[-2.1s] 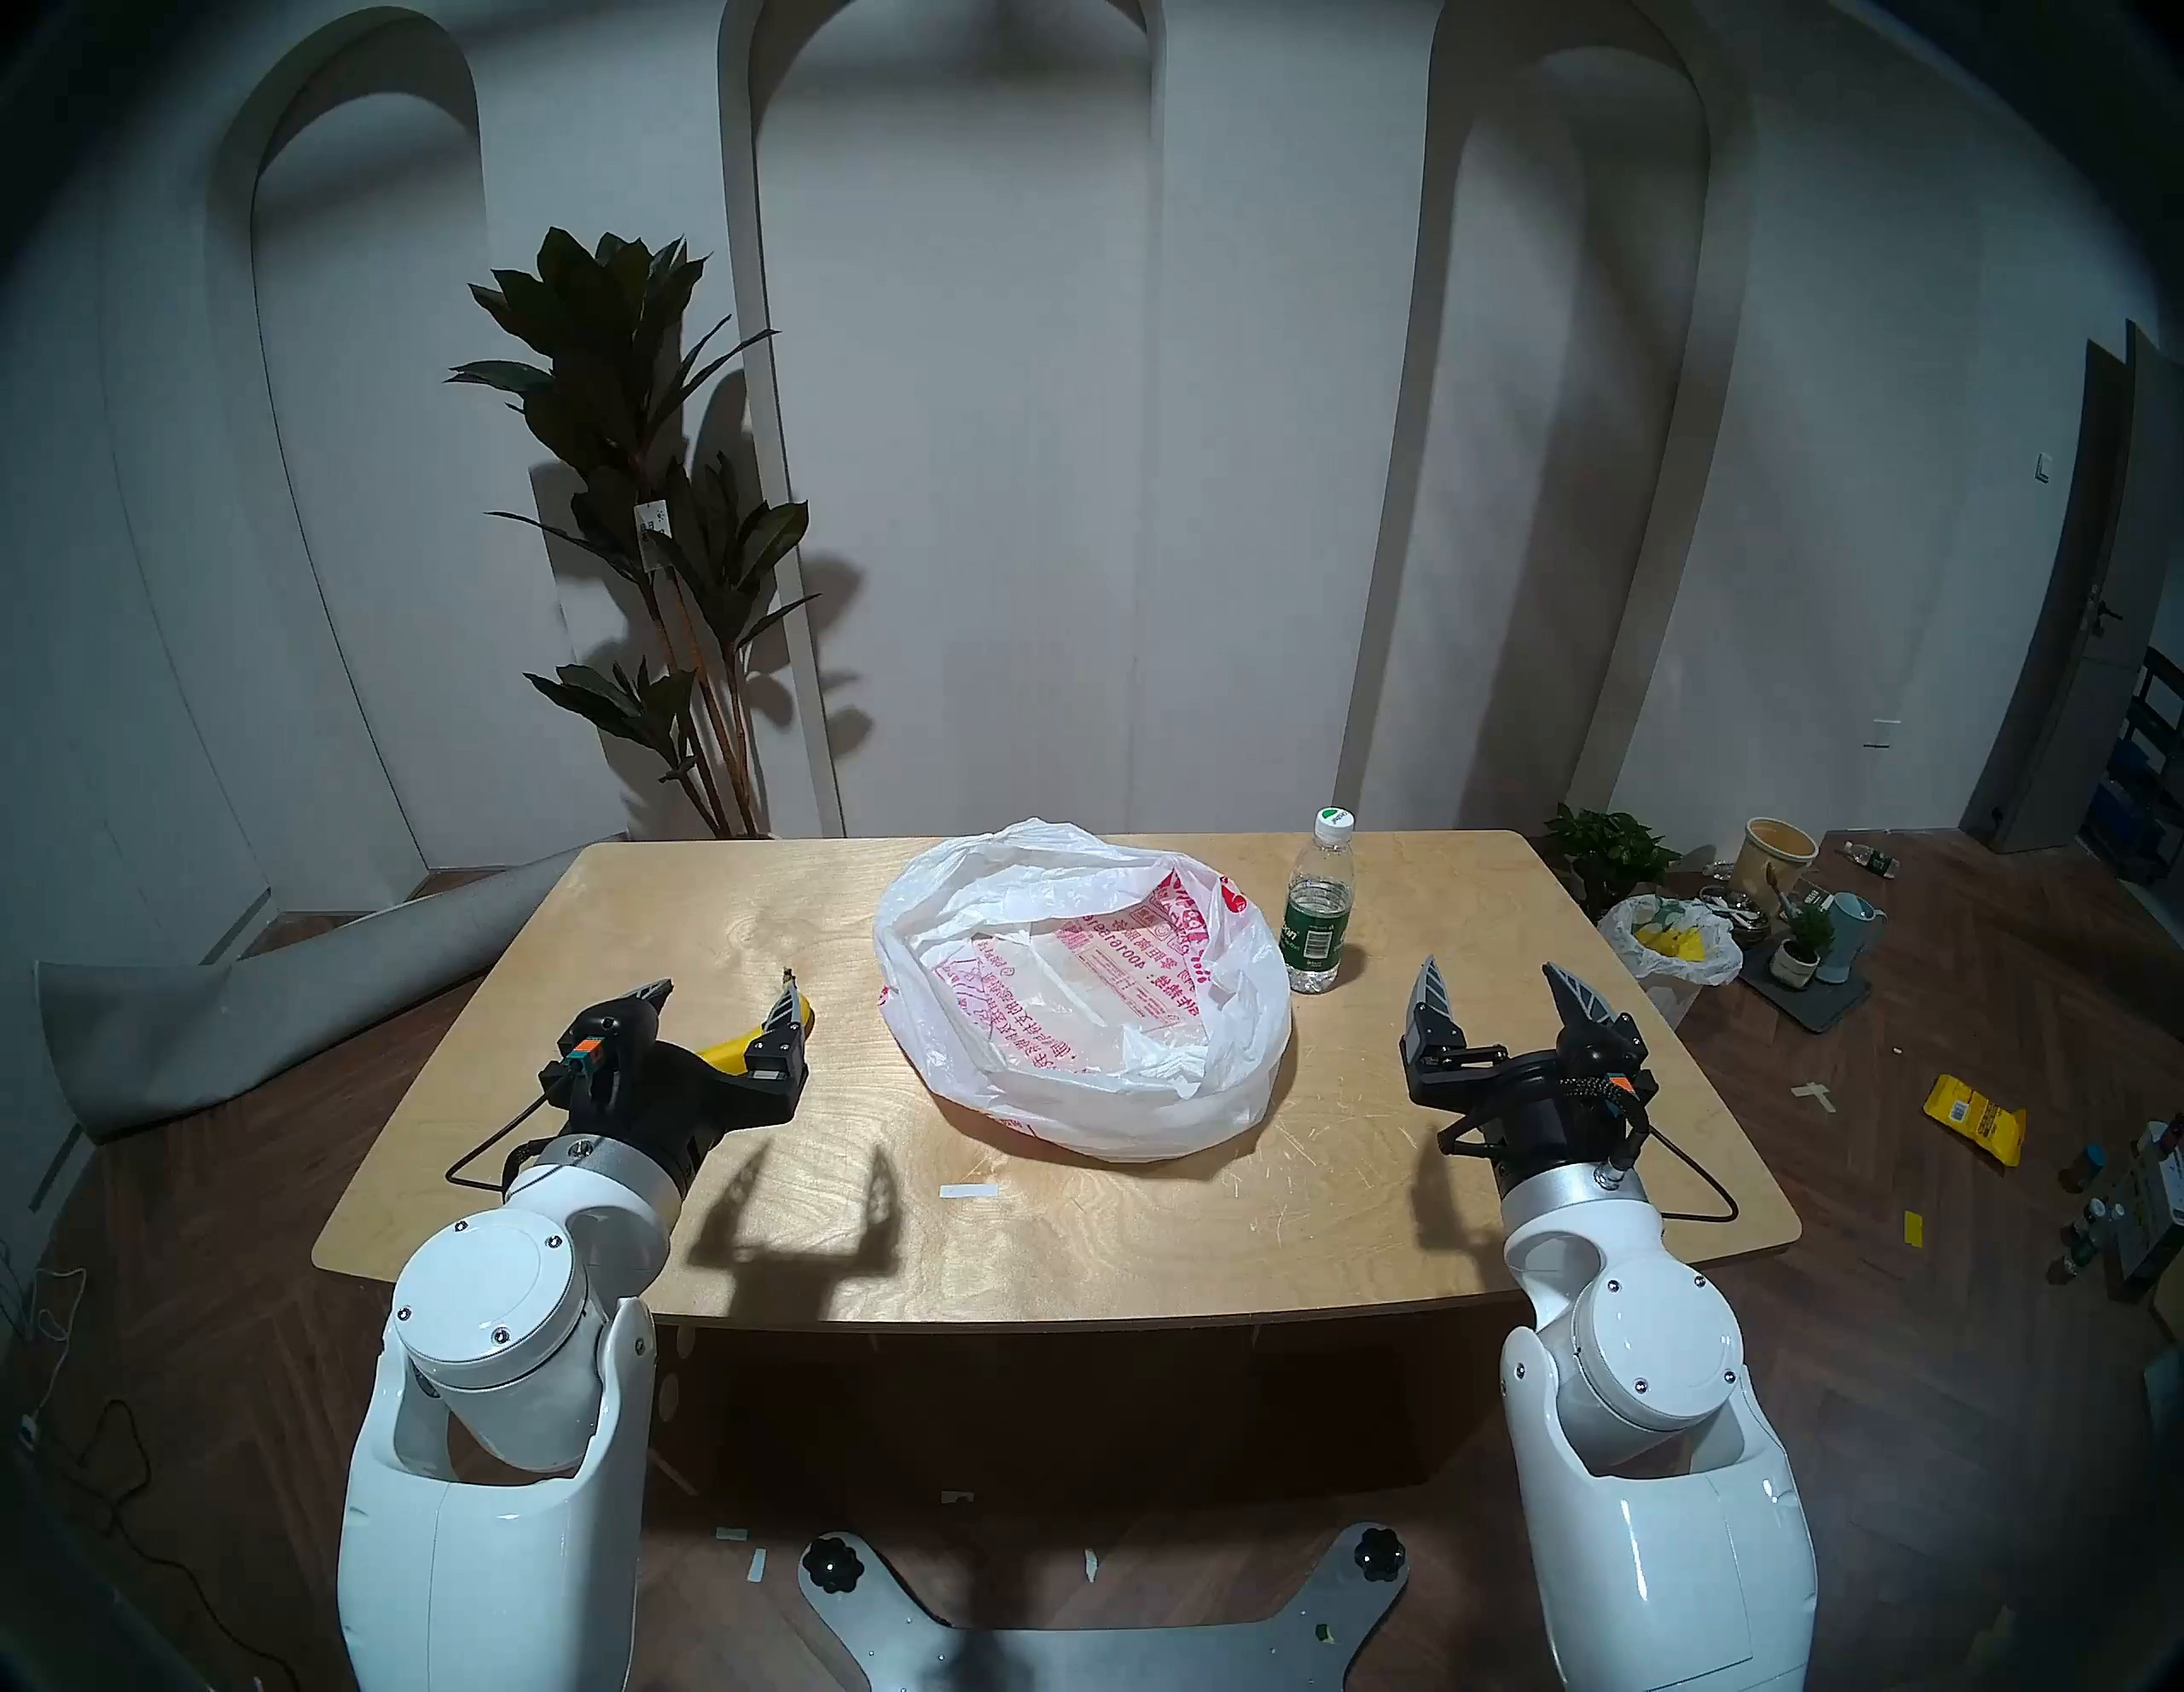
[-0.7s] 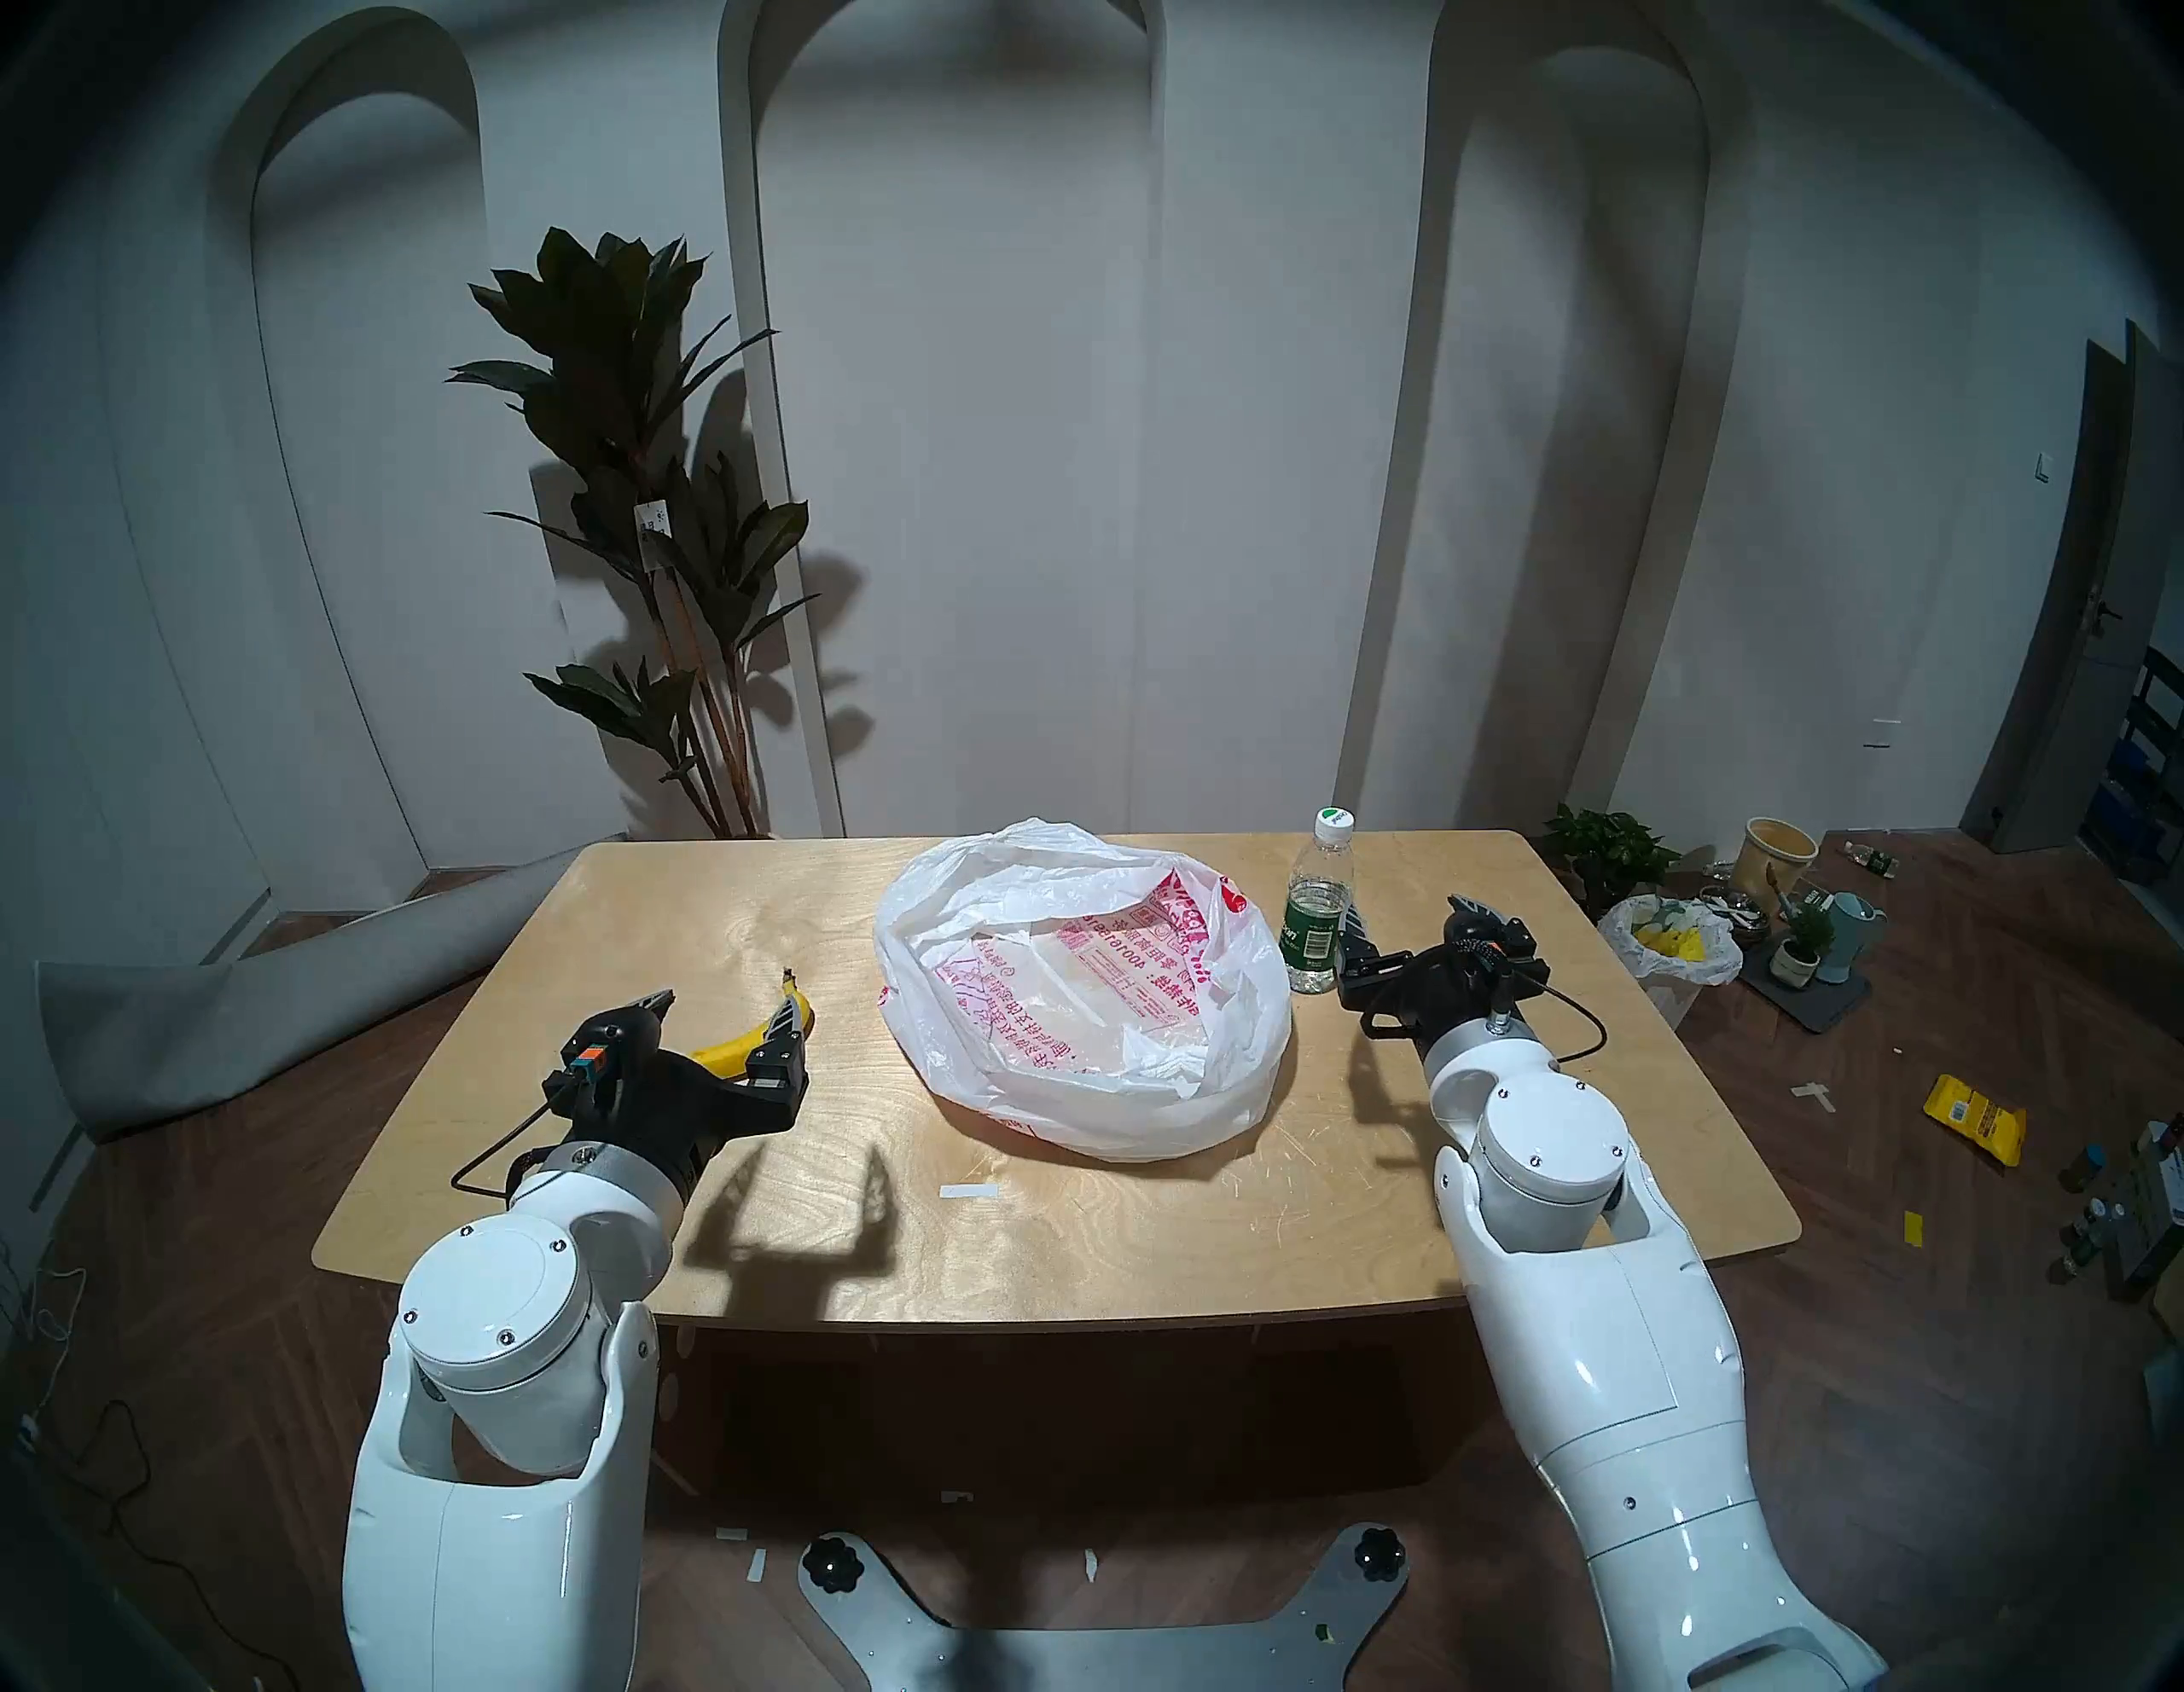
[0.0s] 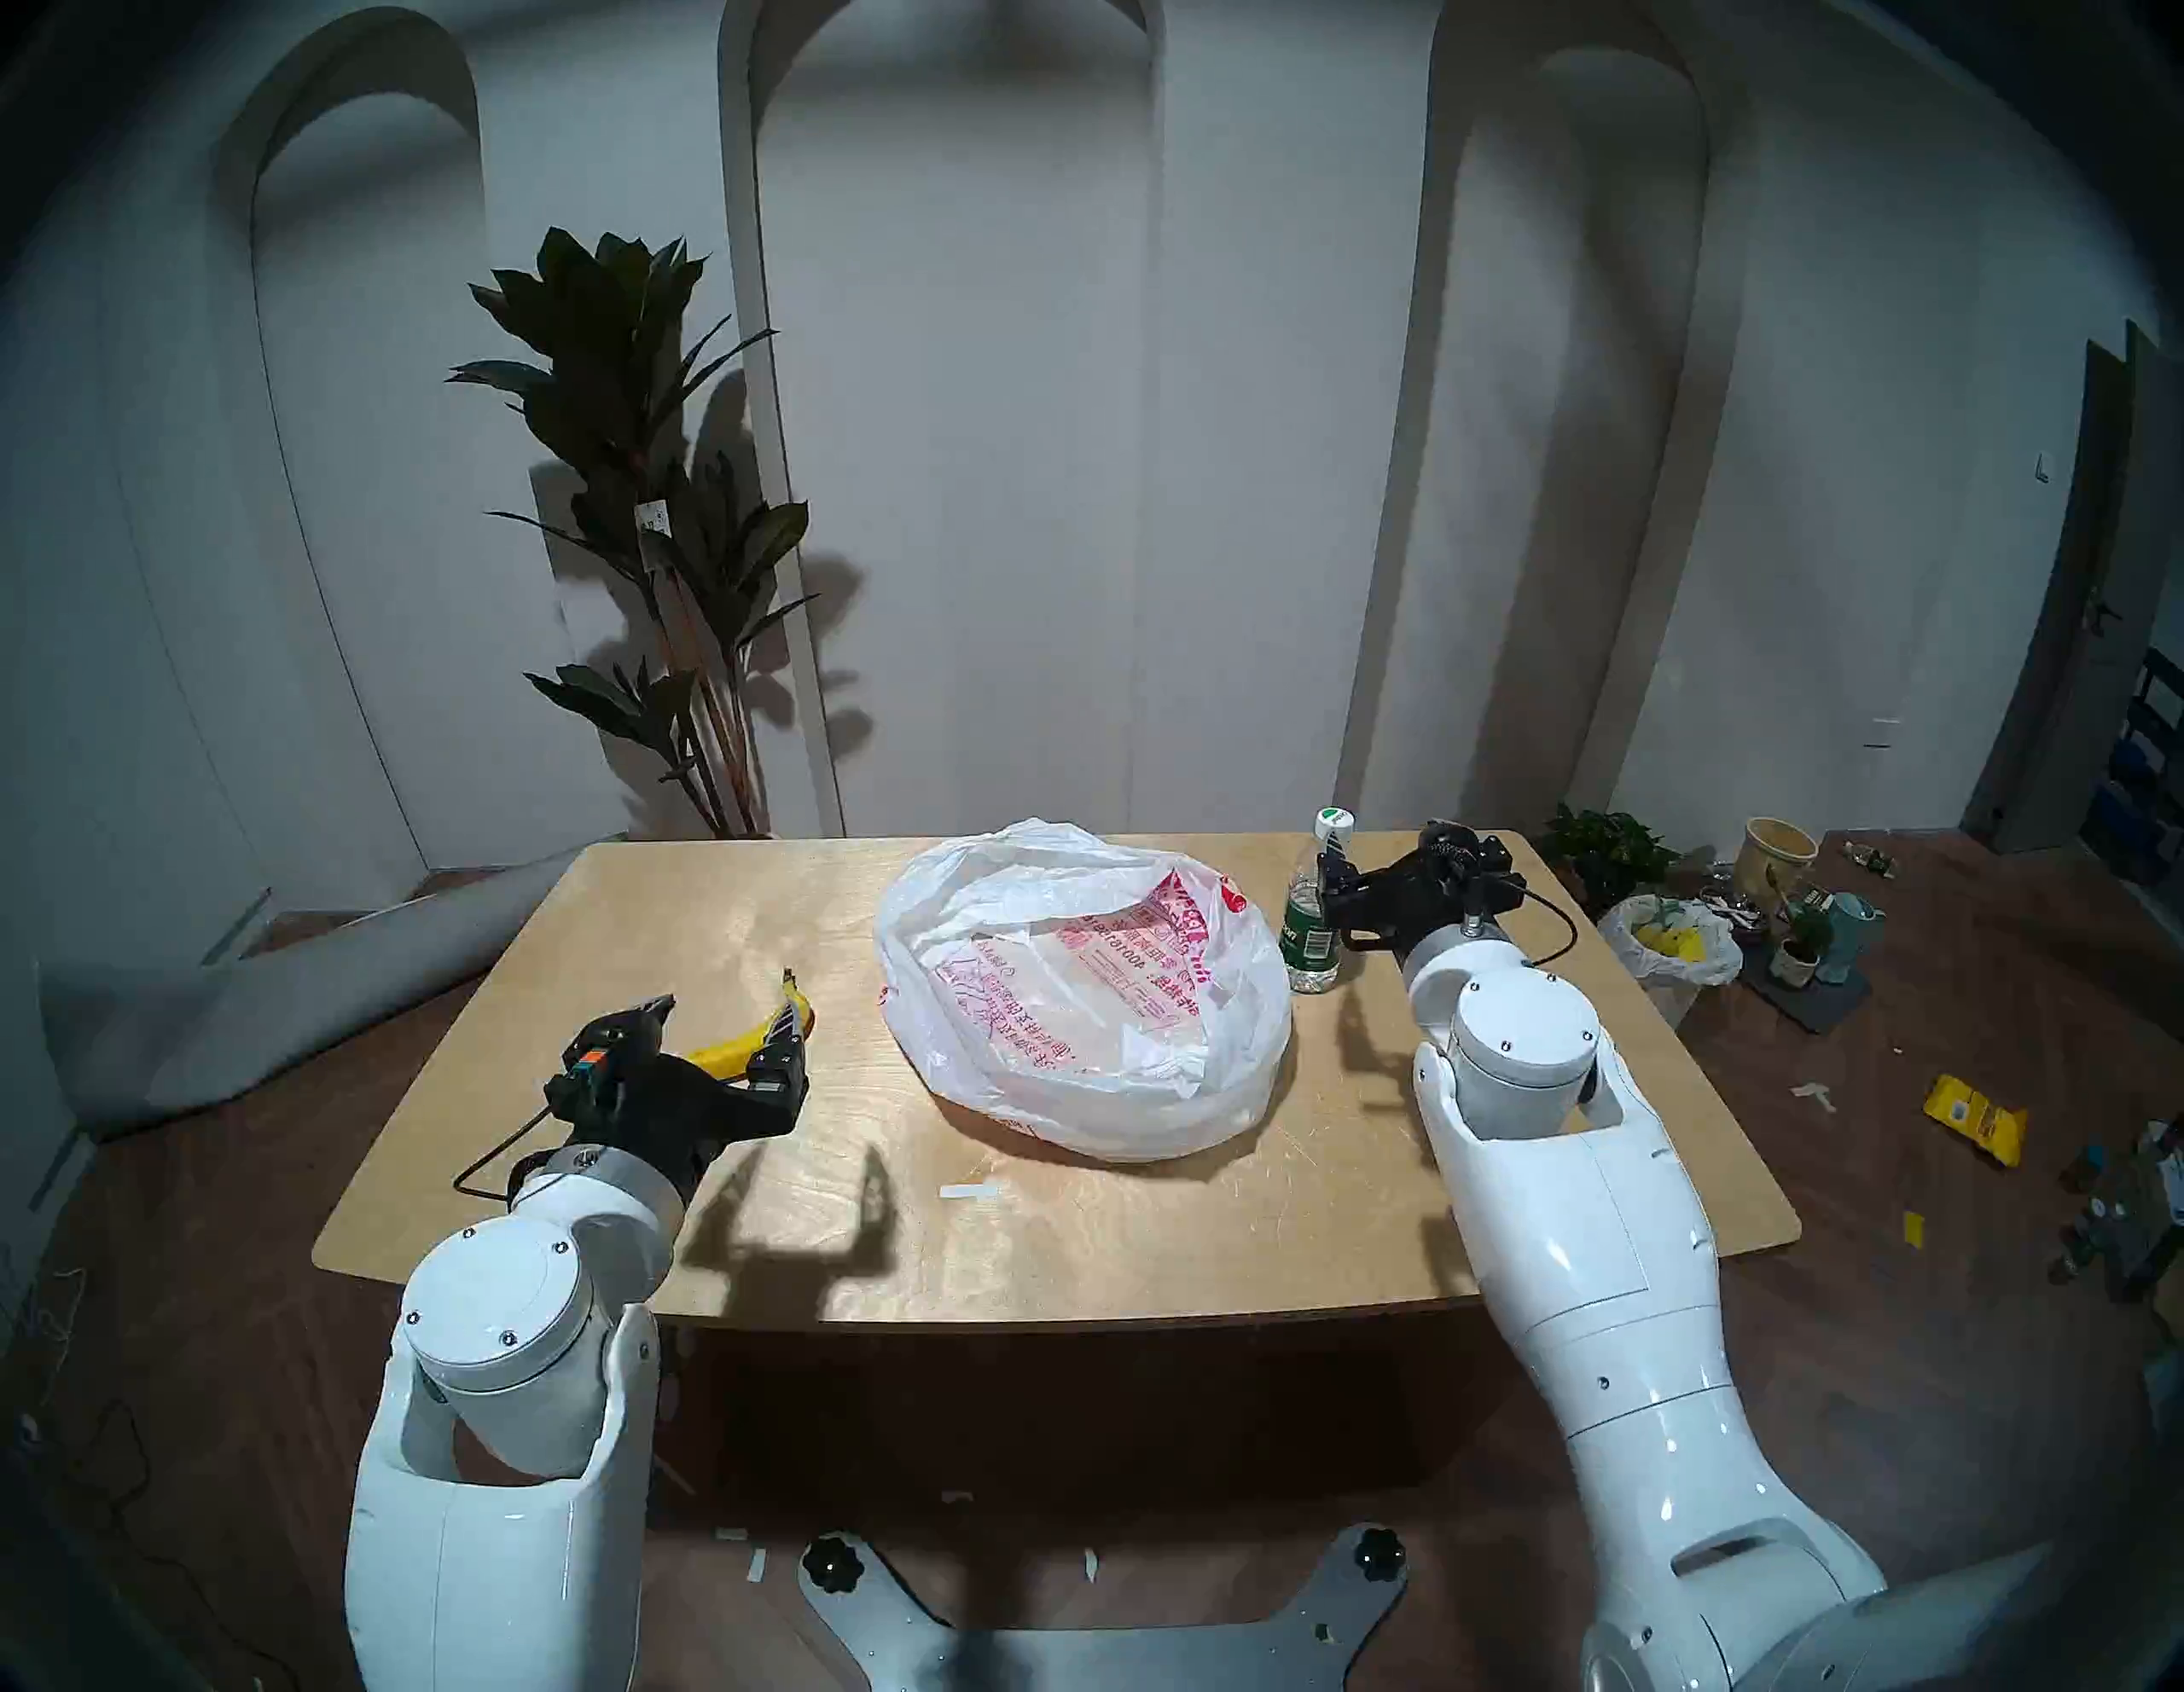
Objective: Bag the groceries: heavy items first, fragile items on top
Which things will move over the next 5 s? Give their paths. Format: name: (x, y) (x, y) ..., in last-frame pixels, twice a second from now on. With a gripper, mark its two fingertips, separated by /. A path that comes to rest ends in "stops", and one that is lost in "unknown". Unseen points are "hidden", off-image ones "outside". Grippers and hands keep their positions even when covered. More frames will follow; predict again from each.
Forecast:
water bottle with green label: (1317, 907) (1317, 907) (1317, 907) (1315, 905) (1309, 883) (1277, 802) (1203, 696) (1169, 744) (1160, 846) (1164, 925) (1177, 918)
robot's right gripper: (1413, 818)/(1321, 828) (1380, 810)/(1292, 822) (1347, 814)/(1263, 827) (1332, 822)/(1251, 836) (1305, 812)/(1272, 817) (1295, 720)/(1262, 723) (1190, 576)/(1154, 579) (1191, 663)/(1155, 668) (1156, 766)/(1119, 774) (1147, 842)/(1114, 851) (1130, 826)/(1097, 834)

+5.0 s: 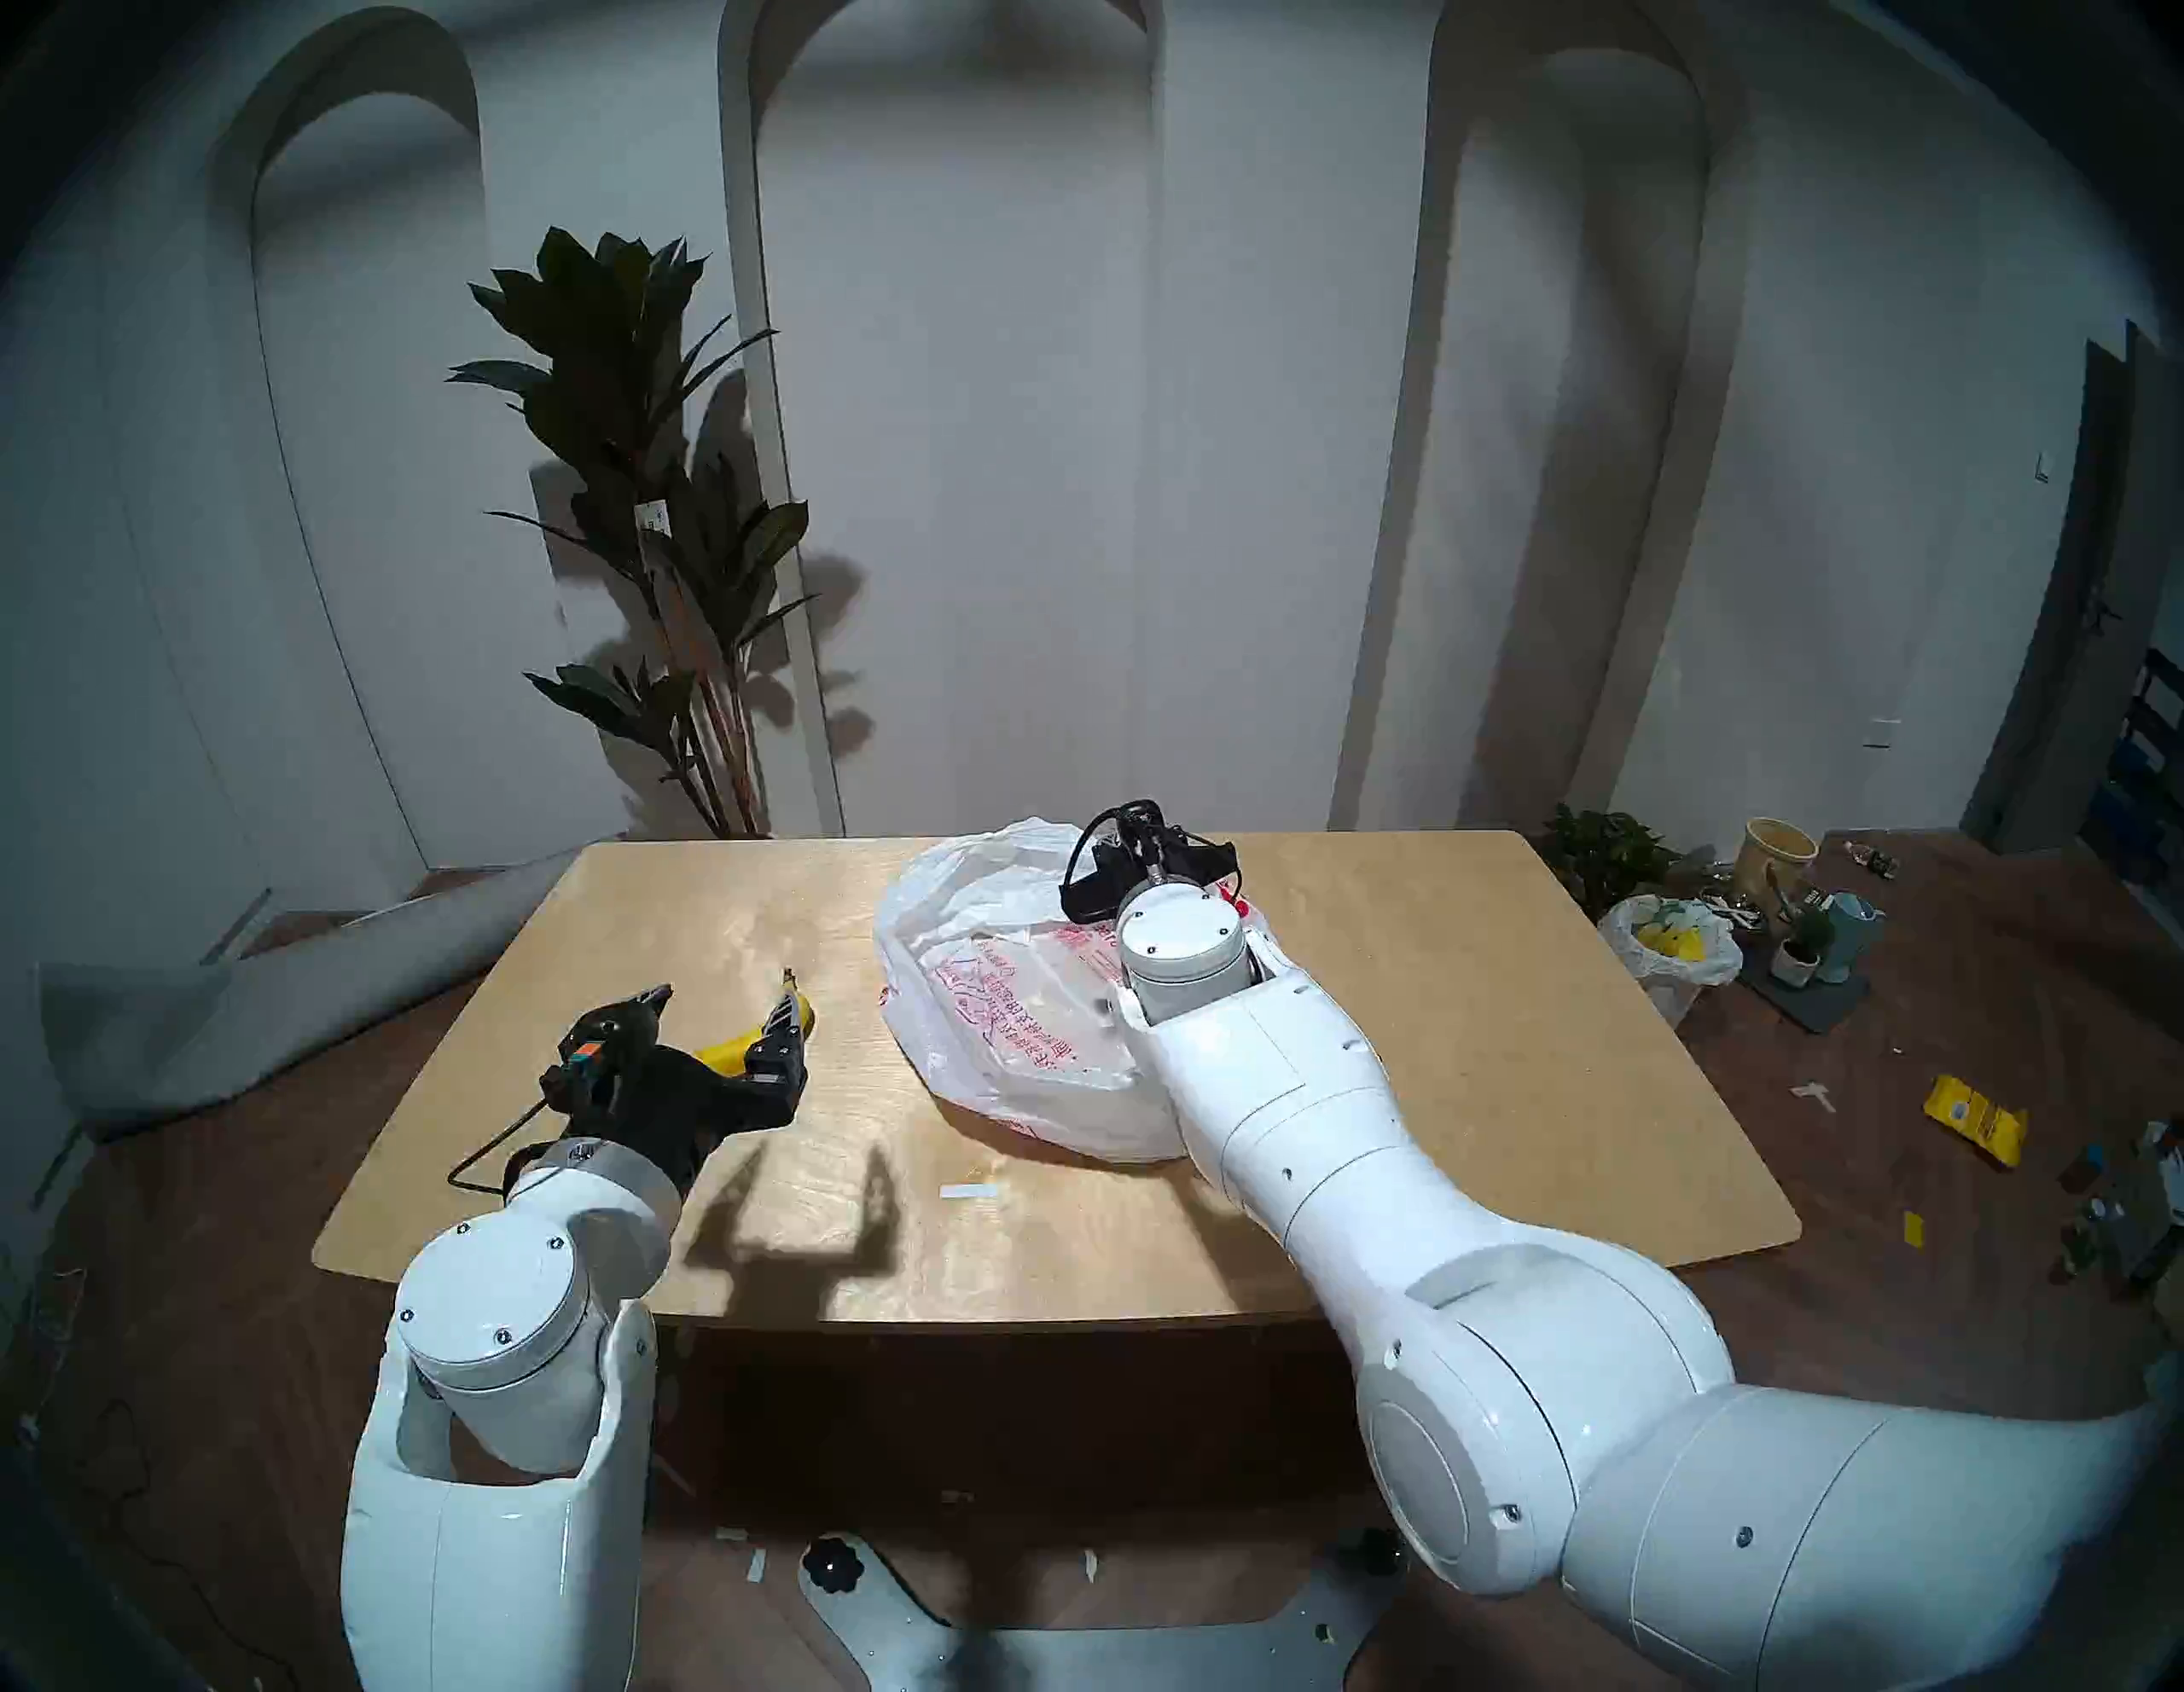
robot's left gripper: (664, 992)/(778, 998) (663, 992)/(778, 997) (663, 992)/(778, 997) (664, 993)/(778, 999) (555, 941)/(671, 956) (545, 906)/(652, 946) (674, 920)/(759, 984) (757, 983)/(819, 1057) (731, 998)/(784, 1069) (711, 988)/(761, 1057) (713, 992)/(760, 1056)
robot's right gripper: (1130, 826)/(1097, 834) (1186, 824)/(1152, 828) (1204, 827)/(1156, 834) (1274, 689)/(1182, 689) (1595, 587)/(1497, 562) (1654, 793)/(1561, 773) (1543, 866)/(1452, 860) (1516, 868)/(1423, 868) (1542, 879)/(1446, 883) (1548, 889)/(1451, 898) (1549, 898)/(1452, 910)

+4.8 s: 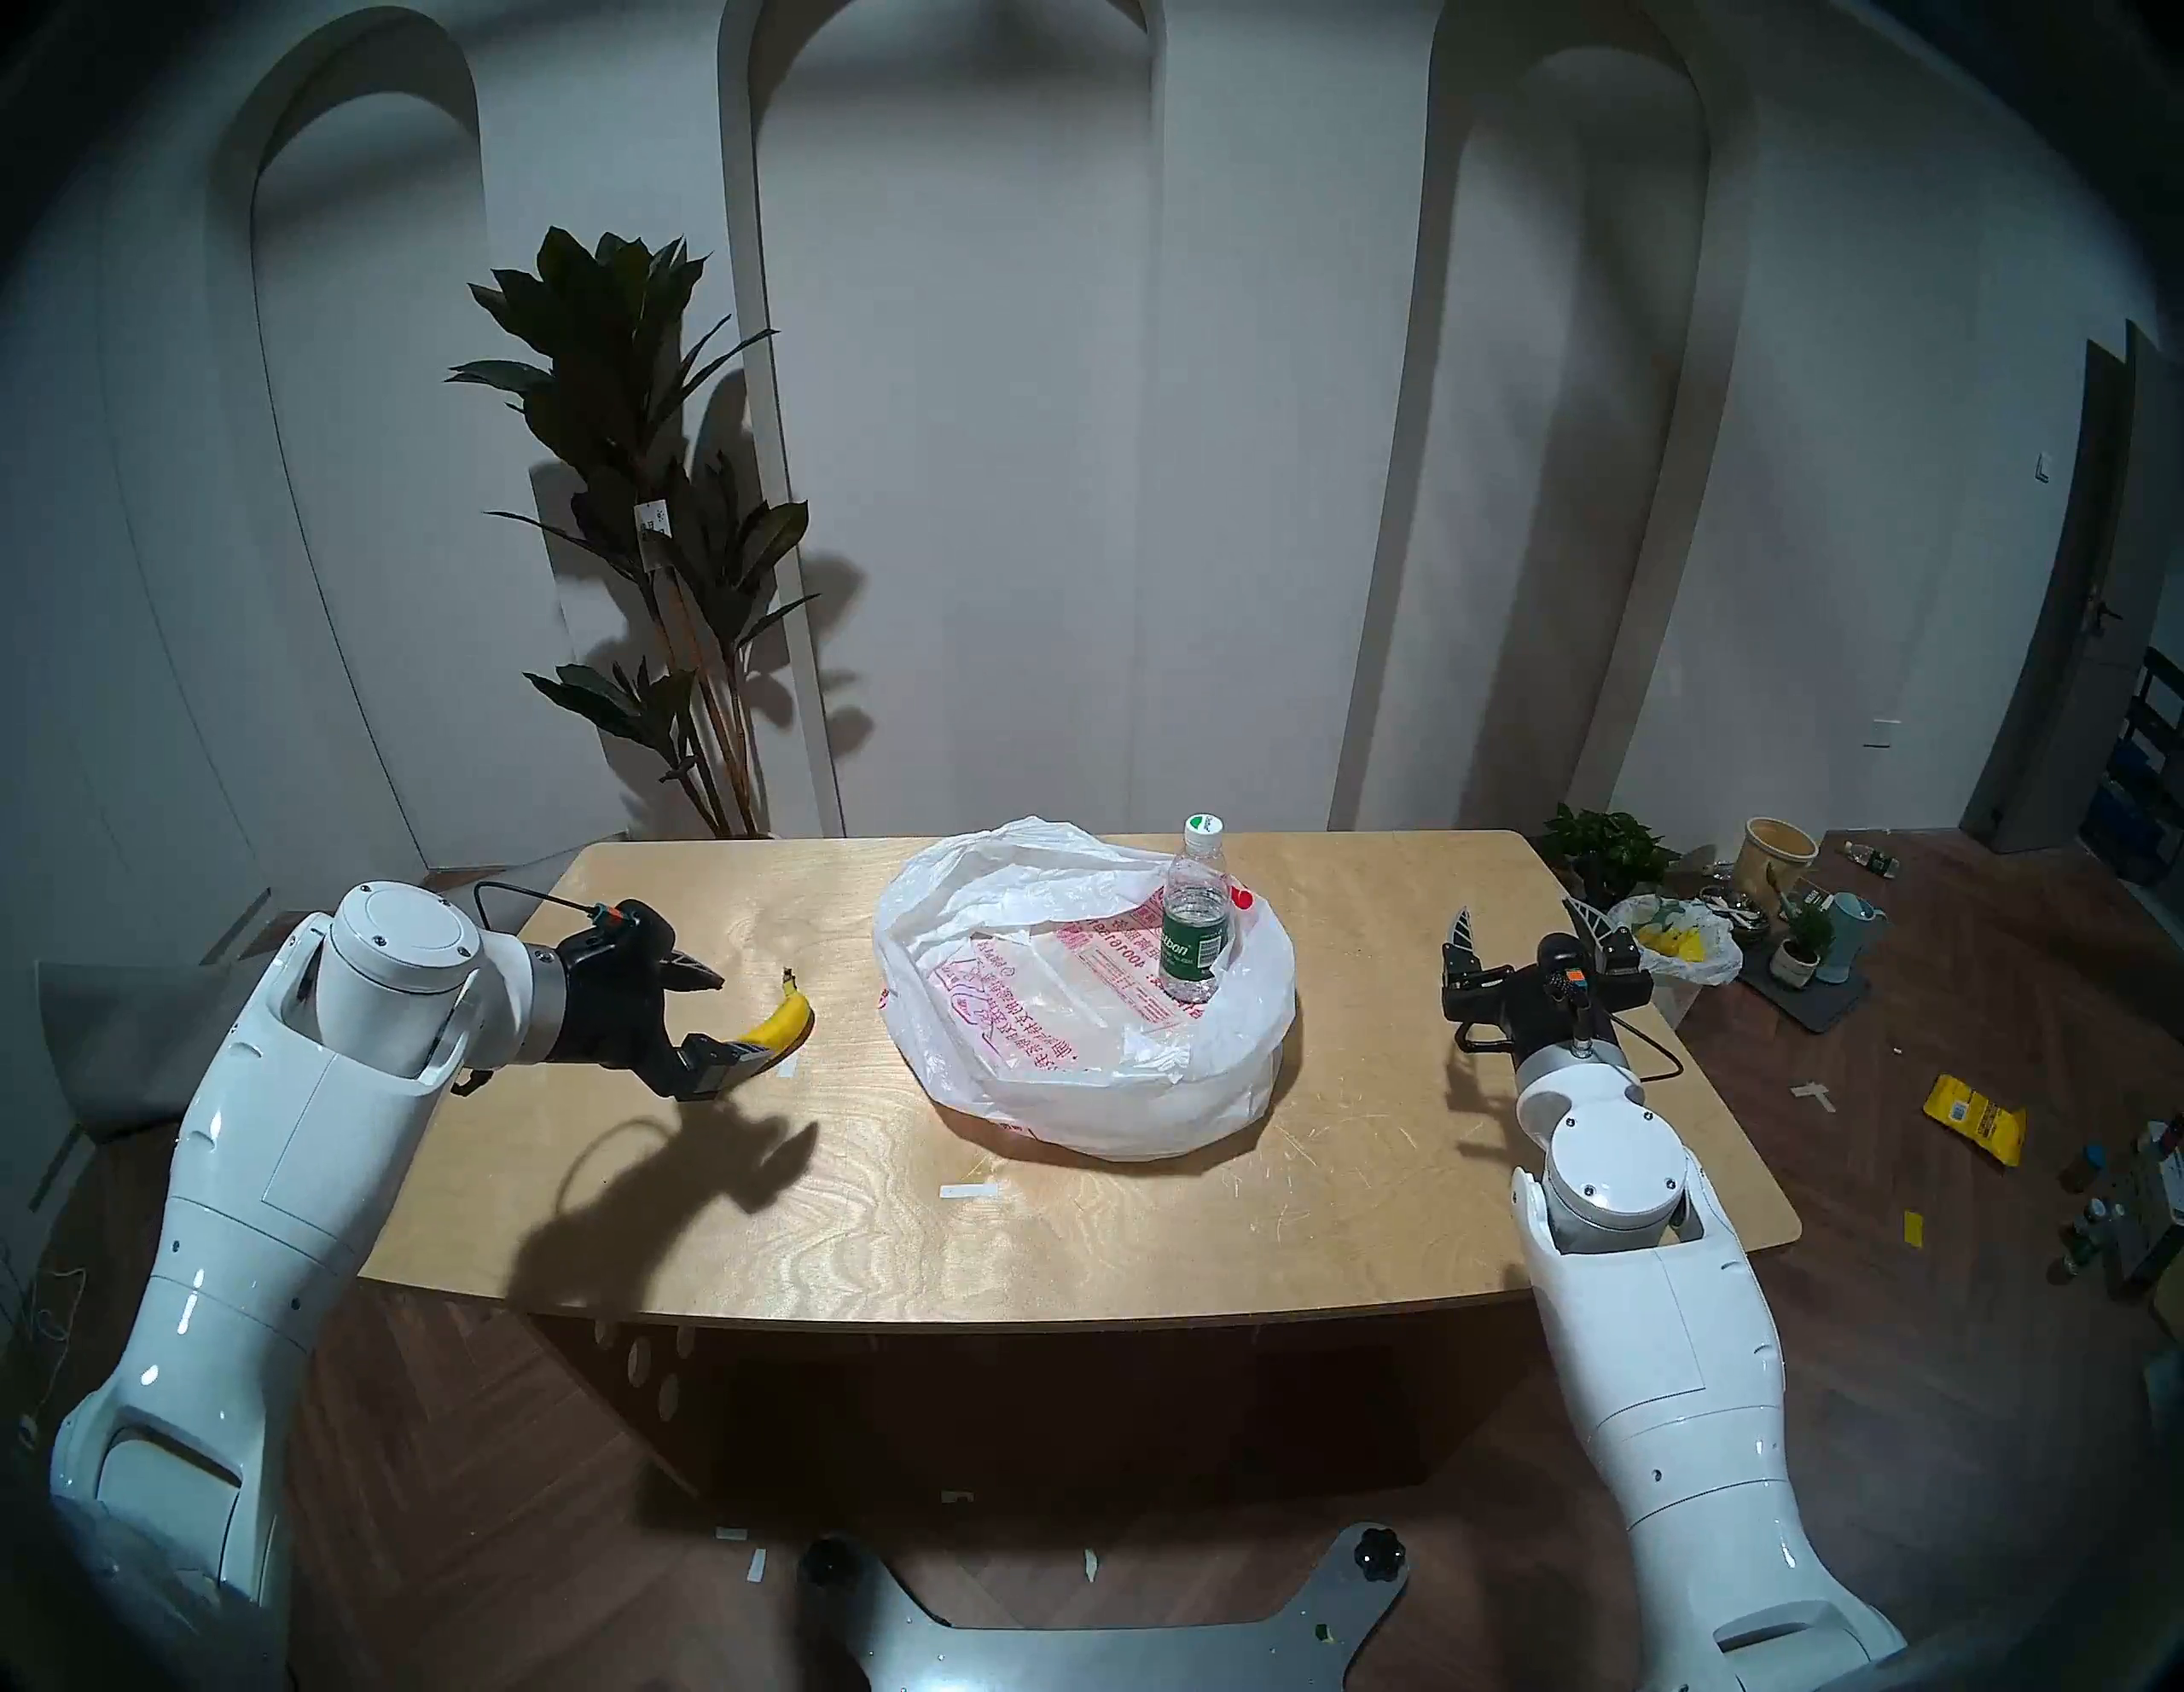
yellow banana: (754, 1040) (754, 1040) (754, 1040) (754, 1040) (757, 1037) (763, 931) (872, 830) (984, 863) (1029, 934) (1054, 1002) (1073, 1047)
robot's left gripper: (713, 989)/(761, 1055) (718, 997)/(765, 1059) (732, 1012)/(779, 1069) (738, 1031)/(784, 1086) (757, 1042)/(764, 1050) (750, 958)/(756, 965) (868, 828)/(873, 835) (1003, 861)/(1008, 869) (1038, 940)/(1042, 948) (1077, 989)/(1081, 997) (1060, 972)/(1071, 1038)

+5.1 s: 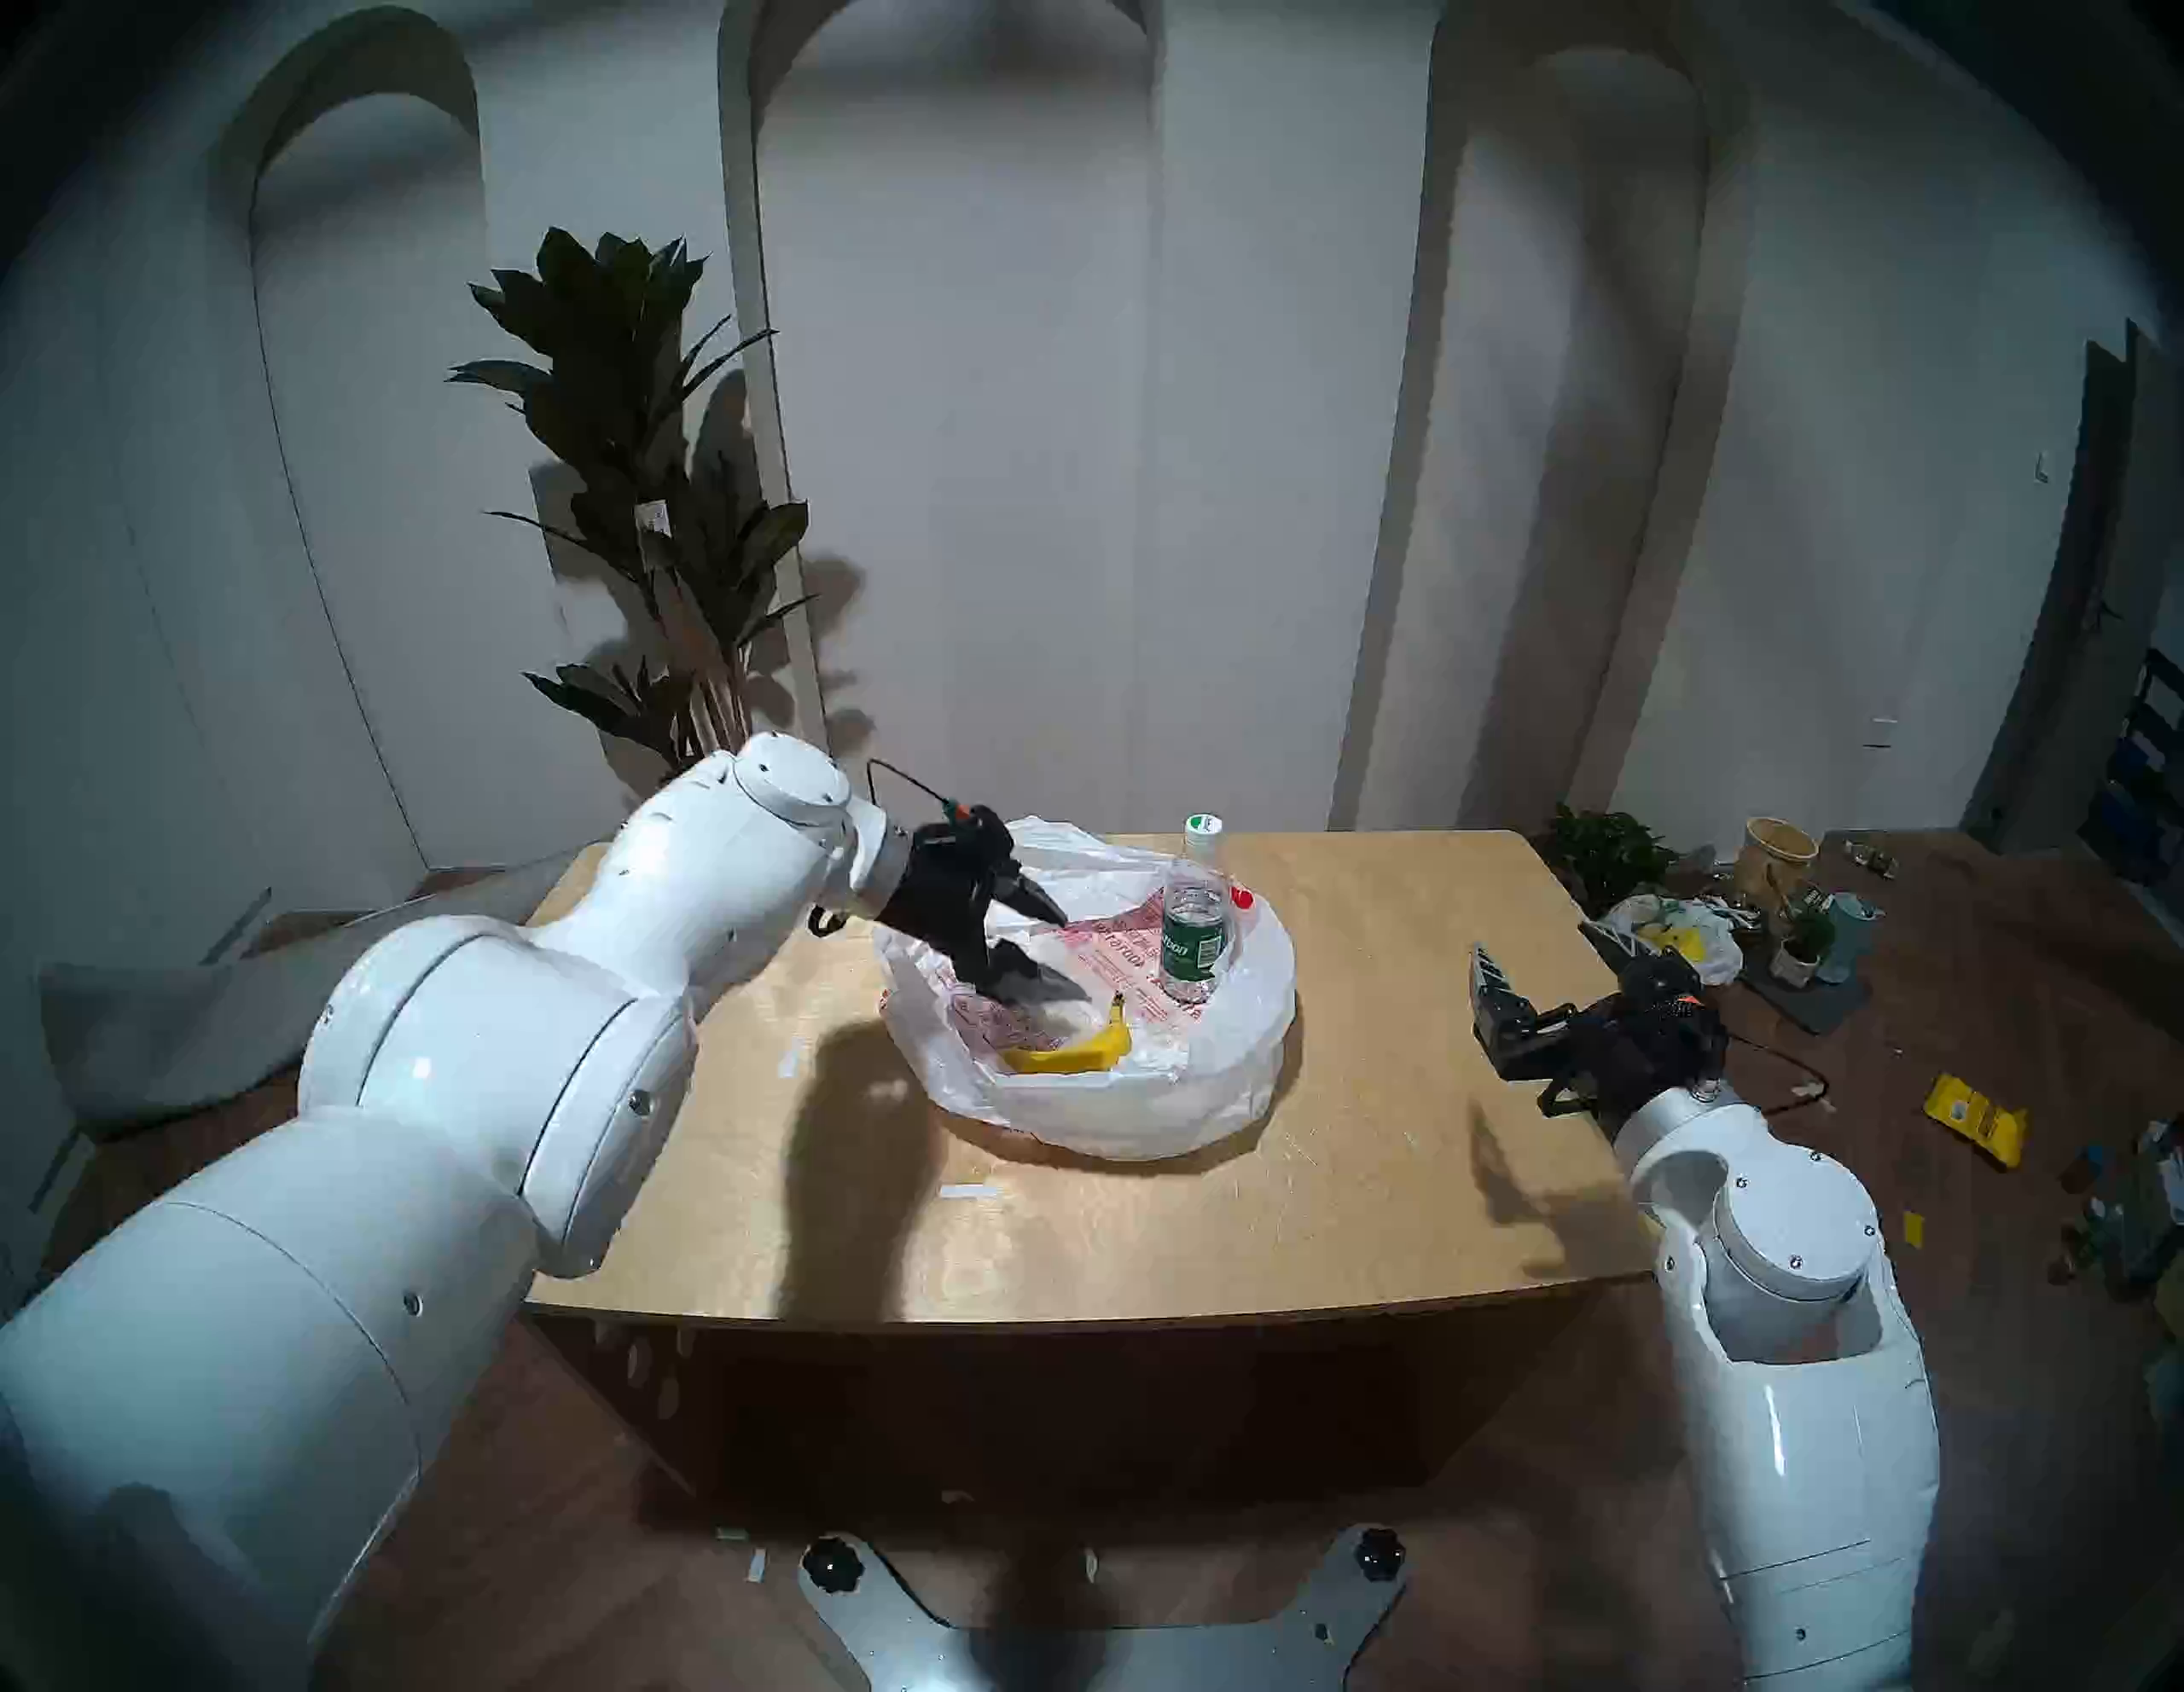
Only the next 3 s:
robot's left gripper: (1059, 928)/(1073, 993) (945, 655)/(989, 702) (800, 597)/(861, 632) (835, 691)/(897, 724) (826, 697)/(890, 732) (785, 816)/(849, 852) (793, 789)/(859, 827)

